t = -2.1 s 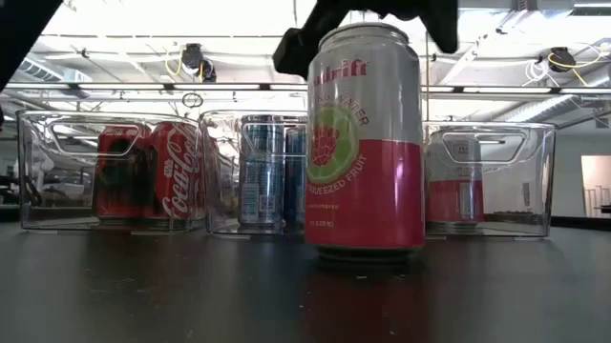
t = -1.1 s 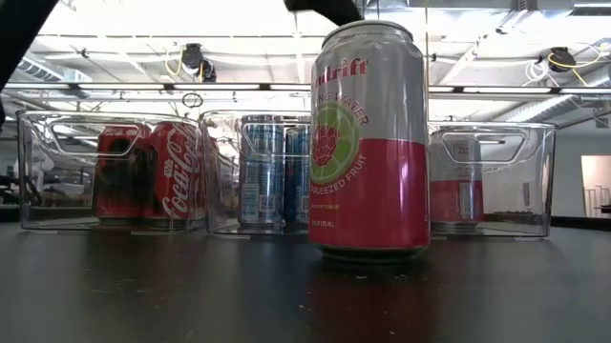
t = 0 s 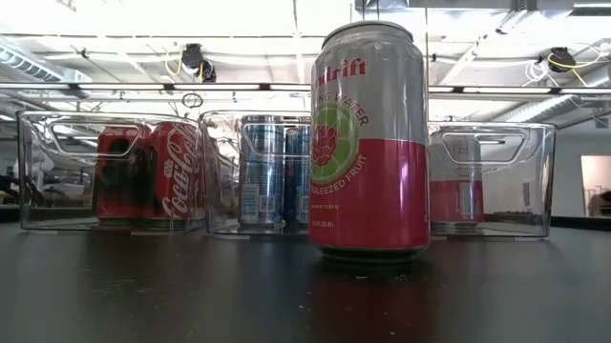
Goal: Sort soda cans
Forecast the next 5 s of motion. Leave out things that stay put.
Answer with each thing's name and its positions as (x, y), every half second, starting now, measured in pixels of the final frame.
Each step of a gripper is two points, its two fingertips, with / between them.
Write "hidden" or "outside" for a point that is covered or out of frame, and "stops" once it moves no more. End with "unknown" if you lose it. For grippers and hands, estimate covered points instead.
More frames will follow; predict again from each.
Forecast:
pink and white Spindrift can: (368, 142) (368, 142) (368, 142) (368, 142) (368, 142) (369, 142) (369, 142) (369, 143) (367, 101) (365, 60) (396, 73)
left gripper: outside (129, 0)/(162, 19) (118, 13)/(159, 58) (130, 66)/(157, 98) (139, 66)/(165, 96) stops
right gripper: outside (305, 0)/(353, 10) (277, 0)/(335, 14) (291, 0)/(365, 20) (301, 0)/(388, 28) (303, 10)/(393, 38) (313, 61)/(406, 74) (323, 112)/(418, 109) (333, 75)/(407, 78) (343, 38)/(397, 47) (382, 57)/(420, 60)

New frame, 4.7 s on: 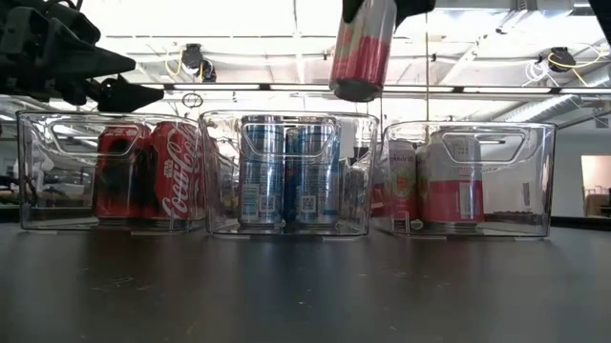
pink and white Spindrift can: (364, 43) (418, 93) (411, 127) (404, 160) (402, 178) stops
right gripper: (347, 23)/(392, 34) (406, 79)/(438, 77) (400, 115)/(425, 110) (394, 146)/(417, 139) (392, 162)/(418, 155) (390, 162)/(419, 155) (387, 127)/(416, 129) (391, 42)/(416, 69) (414, 37)/(423, 65) (407, 48)/(401, 83) (452, 57)/(433, 97)

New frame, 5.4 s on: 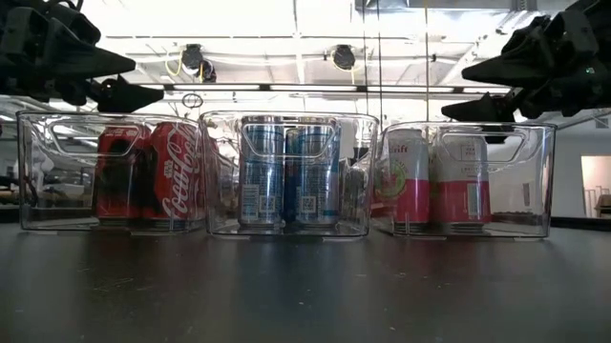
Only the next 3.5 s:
right gripper: (461, 73)/(441, 111) (469, 61)/(444, 100) (486, 61)/(461, 103) (497, 59)/(470, 102) stops

